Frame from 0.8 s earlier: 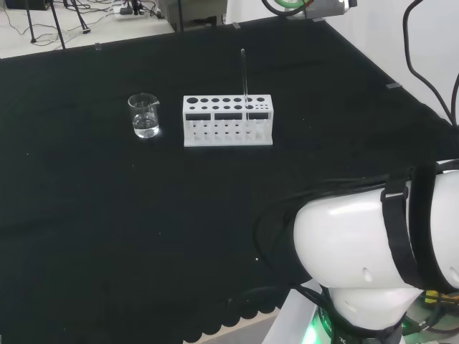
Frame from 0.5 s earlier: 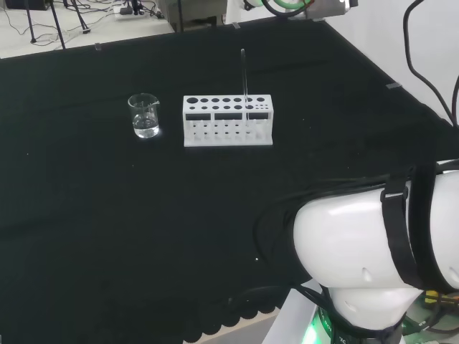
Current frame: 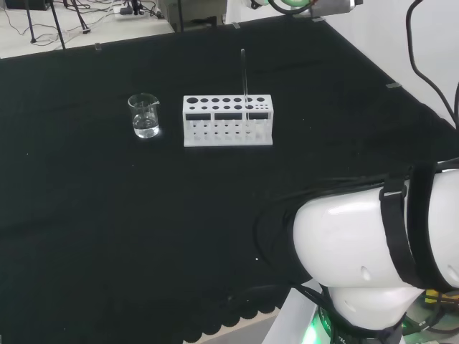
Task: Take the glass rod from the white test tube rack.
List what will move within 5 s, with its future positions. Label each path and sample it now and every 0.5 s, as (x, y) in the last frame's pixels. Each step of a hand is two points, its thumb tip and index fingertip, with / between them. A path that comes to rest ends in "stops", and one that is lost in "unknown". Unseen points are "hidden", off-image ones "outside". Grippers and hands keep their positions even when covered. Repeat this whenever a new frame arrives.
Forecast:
five-fingered robot hand: outside outside outside outside outside (229, 21)/(236, 1) (232, 32)/(239, 10) (234, 45)/(240, 21) (235, 58)/(239, 39) (238, 62)/(240, 48) (241, 60)/(242, 51)

